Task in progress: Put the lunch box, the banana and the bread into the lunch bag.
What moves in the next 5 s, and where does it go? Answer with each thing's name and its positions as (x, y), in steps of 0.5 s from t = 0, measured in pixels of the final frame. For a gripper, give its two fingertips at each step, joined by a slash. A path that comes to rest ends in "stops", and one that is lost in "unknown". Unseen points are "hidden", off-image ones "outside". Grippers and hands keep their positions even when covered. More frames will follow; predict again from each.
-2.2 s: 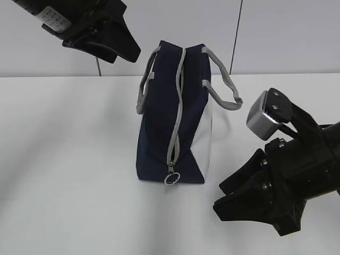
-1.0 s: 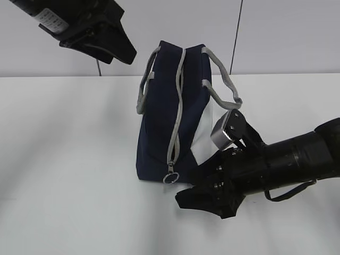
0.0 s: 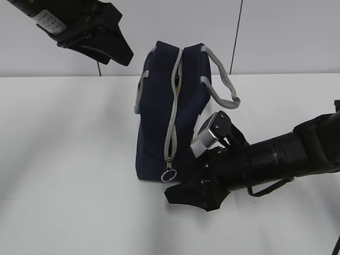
robot's right gripper: (167, 197)/(175, 178) (174, 204)/(181, 184) (169, 211)/(175, 191) (165, 199)/(173, 181) (165, 192)/(174, 175) (165, 190)/(174, 173) (163, 192)/(172, 175) (160, 192)/(168, 175) (166, 204)/(174, 187) (163, 190)/(172, 174) (161, 188)/(170, 171)

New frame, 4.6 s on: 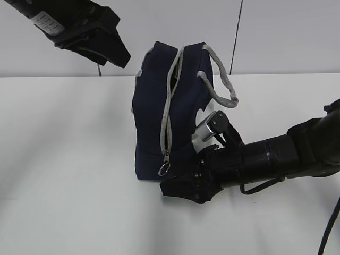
navy lunch bag: (172, 112) (172, 112) (172, 112) (172, 112) (173, 112) (174, 112) (174, 113) (175, 112) (175, 107) (174, 102) (173, 100)
robot's left gripper: (110, 60)/(126, 62) (110, 60)/(126, 62) (110, 60)/(126, 62) (110, 60)/(126, 62) (110, 60)/(126, 62) (110, 60)/(126, 62) (109, 62)/(126, 64) (109, 62)/(126, 64) (108, 48)/(125, 50) (113, 74)/(127, 78) (125, 94)/(138, 99)
robot's right gripper: (162, 189)/(171, 174) (161, 188)/(169, 170) (158, 187)/(166, 169) (161, 179)/(166, 169) (164, 175)/(167, 169) (168, 179)/(168, 179) (177, 179)/(177, 179) (179, 159)/(179, 159) (177, 134)/(177, 134) (172, 107)/(172, 107) (170, 81)/(170, 81)

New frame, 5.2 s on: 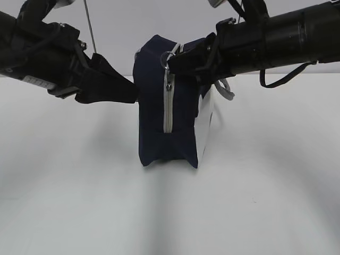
navy lunch bag: (173, 99) (179, 98) (180, 99) (180, 102) (180, 103) (179, 103) (178, 104) (178, 105) stops
robot's left gripper: (125, 91)/(138, 96) (124, 89)/(137, 95) (133, 84)/(145, 90) (151, 89)/(163, 93) (156, 94)/(169, 98) (139, 72)/(153, 76) (138, 96)/(154, 103) (144, 95)/(161, 100) (157, 103)/(166, 105) (166, 109)/(166, 109) (168, 110)/(168, 110)
robot's right gripper: (171, 68)/(171, 68) (179, 43)/(179, 43) (182, 36)/(182, 36) (176, 53)/(176, 53) (175, 56)/(175, 56) (175, 55)/(175, 55) (175, 55)/(175, 55) (175, 55)/(175, 55) (175, 55)/(175, 55) (174, 57)/(174, 57) (178, 51)/(178, 51)

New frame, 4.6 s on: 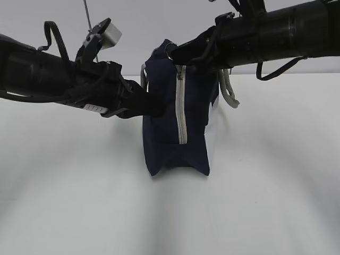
navy lunch bag: (180, 106) (179, 107) (179, 109) (179, 115) (180, 118) (185, 125) (182, 131) (178, 132) (179, 136) (182, 136) (184, 136)
robot's left gripper: (167, 109)/(167, 109) (168, 110)/(168, 111) (168, 118)/(168, 118) (168, 130)/(168, 130) (169, 135)/(169, 135) (177, 145)/(177, 145) (181, 152)/(181, 152) (137, 124)/(153, 120) (121, 84)/(135, 68) (127, 80)/(141, 59) (152, 85)/(167, 66)
robot's right gripper: (174, 56)/(174, 56) (177, 52)/(177, 52) (177, 35)/(177, 35) (173, 43)/(173, 43) (178, 36)/(178, 36) (183, 39)/(183, 39) (180, 42)/(180, 42) (175, 45)/(175, 45) (177, 44)/(177, 44) stops

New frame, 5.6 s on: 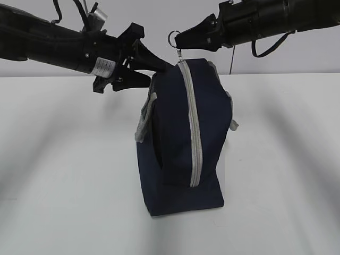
navy lunch bag: (184, 137) (184, 136) (183, 135) (181, 133) (180, 134) (183, 133) (183, 134) (184, 135) (185, 137) (183, 139) (178, 145)
robot's left gripper: (154, 82)/(165, 69) (165, 79)/(166, 77) (160, 66)/(160, 65) (156, 67)/(157, 66) (157, 70)/(158, 70) (137, 81)/(153, 66) (165, 88)/(180, 70) (177, 94)/(179, 93) (176, 112)/(176, 111) (163, 110)/(164, 109) (157, 108)/(158, 108)
robot's right gripper: (179, 42)/(179, 42) (179, 43)/(179, 43) (181, 42)/(181, 42) (180, 42)/(180, 42) (175, 42)/(175, 42) (176, 39)/(176, 39) (176, 39)/(176, 39) (176, 39)/(176, 39) (177, 45)/(177, 45) (174, 49)/(174, 49) (172, 64)/(172, 64)

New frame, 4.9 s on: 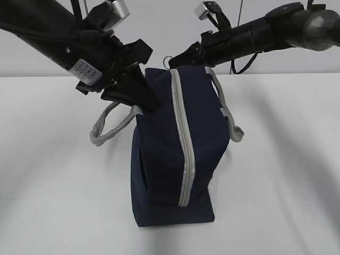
navy lunch bag: (177, 146) (178, 145) (179, 145) (181, 144) (180, 146) (180, 147) (181, 147) (183, 140) (181, 137) (179, 136) (177, 136)
robot's left gripper: (157, 108)/(157, 108) (119, 101)/(143, 87) (126, 76)/(142, 54) (150, 84)/(165, 66) (162, 78)/(165, 75) (164, 81)/(164, 80) (166, 80)/(166, 80) (166, 61)/(166, 61) (165, 58)/(165, 58) (143, 63)/(157, 56) (113, 67)/(131, 62)
robot's right gripper: (172, 66)/(172, 66) (171, 60)/(171, 60) (175, 65)/(175, 65) (175, 67)/(175, 67) (175, 64)/(175, 64) (177, 55)/(177, 55) (173, 66)/(173, 66) (171, 65)/(171, 65) (173, 70)/(173, 70) (174, 60)/(178, 55) (191, 44)/(201, 47)

